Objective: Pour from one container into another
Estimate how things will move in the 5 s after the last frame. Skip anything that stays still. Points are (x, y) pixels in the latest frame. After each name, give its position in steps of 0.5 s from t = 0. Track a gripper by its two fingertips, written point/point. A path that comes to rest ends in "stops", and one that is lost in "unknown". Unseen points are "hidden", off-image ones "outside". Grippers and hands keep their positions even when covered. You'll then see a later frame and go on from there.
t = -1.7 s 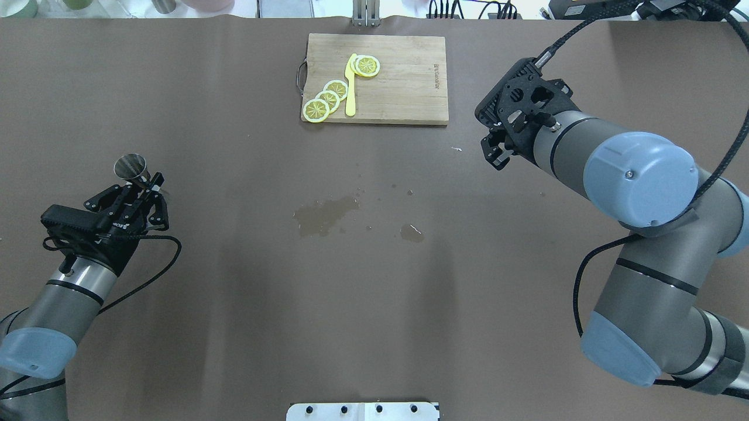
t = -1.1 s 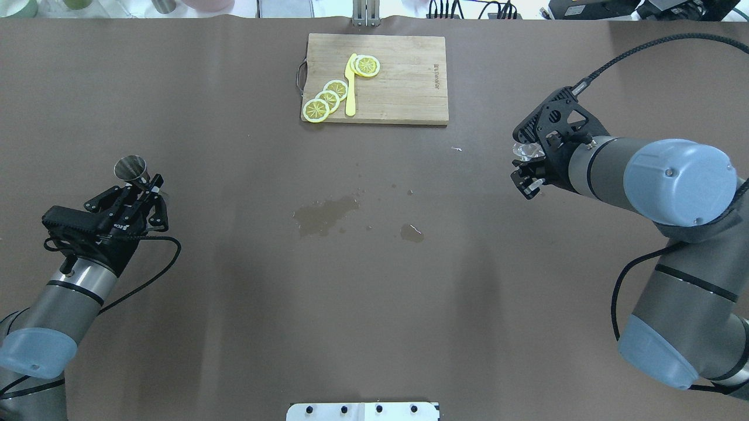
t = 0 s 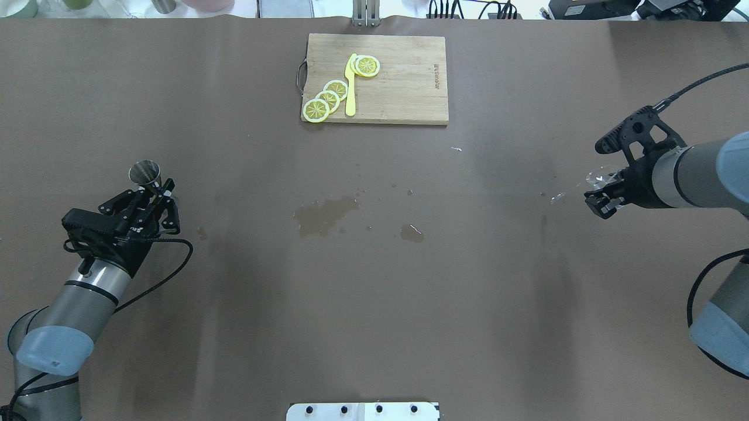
steel jigger: (157, 185) (167, 188) (175, 191) (179, 191) (185, 191) (190, 192) (191, 193) (192, 194) stops
small clear glass: (603, 181) (608, 153) (614, 132) (623, 128) (643, 135) (655, 142) (656, 167) (663, 194) (673, 216) (678, 231) (668, 236)
robot's left gripper: (163, 177)/(173, 180) (171, 182)/(181, 185) (182, 184)/(192, 186) (186, 184)/(196, 186) (190, 184)/(200, 187) (195, 185)/(205, 187) (197, 186)/(206, 188) stops
robot's right gripper: (586, 196)/(607, 180) (587, 159)/(609, 145) (594, 136)/(616, 123) (601, 132)/(623, 119) (624, 136)/(647, 127) (625, 140)/(650, 131) (631, 158)/(656, 150) (632, 199)/(658, 192) (646, 213)/(672, 208) (651, 222)/(675, 218) (645, 226)/(667, 224)

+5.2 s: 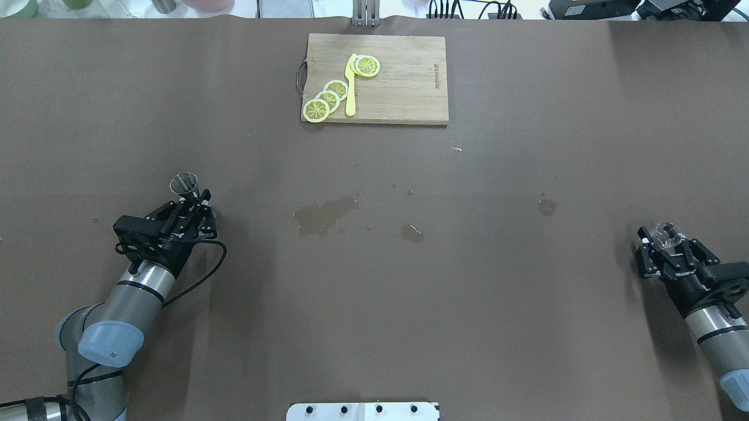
robot's left gripper: (201, 189)/(210, 191) (201, 189)/(210, 191) (201, 189)/(210, 191) (200, 190)/(209, 192) (202, 189)/(213, 191) (188, 190)/(226, 196) (187, 190)/(226, 197) (171, 191)/(212, 198) (152, 206)/(193, 214) (163, 238)/(206, 247) (164, 240)/(208, 250)
robot's right gripper: (641, 228)/(663, 225) (635, 227)/(658, 225) (640, 228)/(682, 223) (669, 221)/(716, 216) (669, 216)/(716, 209) (649, 201)/(700, 189) (645, 183)/(697, 171) (652, 183)/(703, 177) (672, 181)/(721, 182) (708, 179)/outside (735, 183)/outside

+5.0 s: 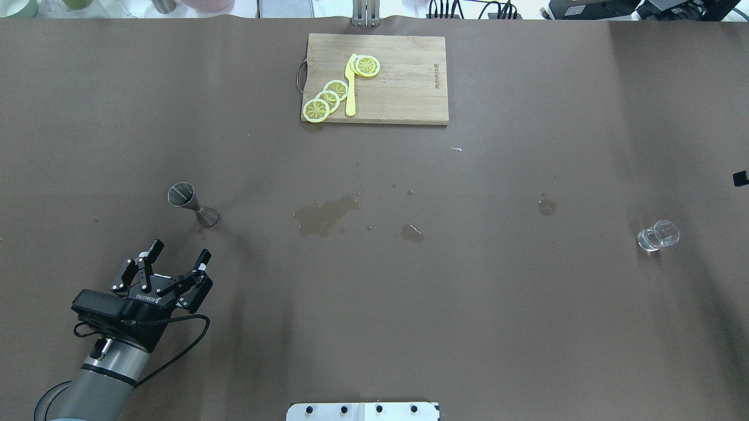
robot's left gripper: (164, 240)/(208, 250) (164, 233)/(210, 245) (164, 224)/(212, 237) (171, 222)/(220, 235) (175, 224)/(224, 238) (176, 225)/(225, 238) (177, 226)/(226, 240) (186, 226)/(234, 243) (196, 208)/(245, 229) (204, 191)/(253, 216) (194, 173)/(242, 198)
robot's right gripper: (736, 184)/outside (748, 198)/outside outside outside outside outside outside outside outside outside outside

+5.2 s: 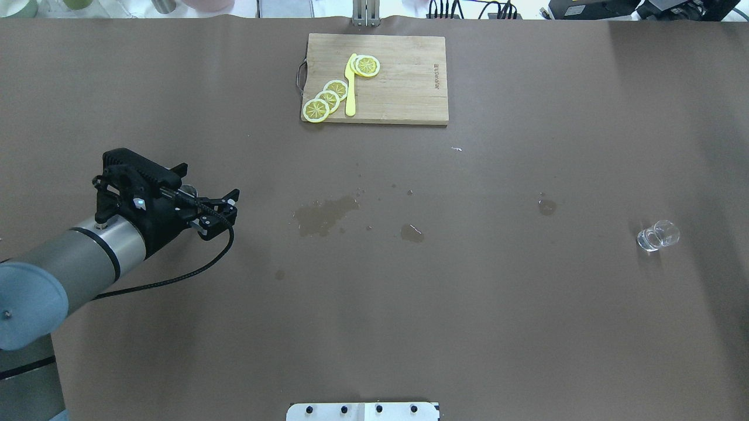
robot's left gripper: (189, 168)/(237, 192) (178, 144)/(226, 167) (160, 117)/(208, 137) (123, 105)/(169, 120) (66, 101)/(112, 108) (1, 95)/(42, 99) outside outside outside outside outside

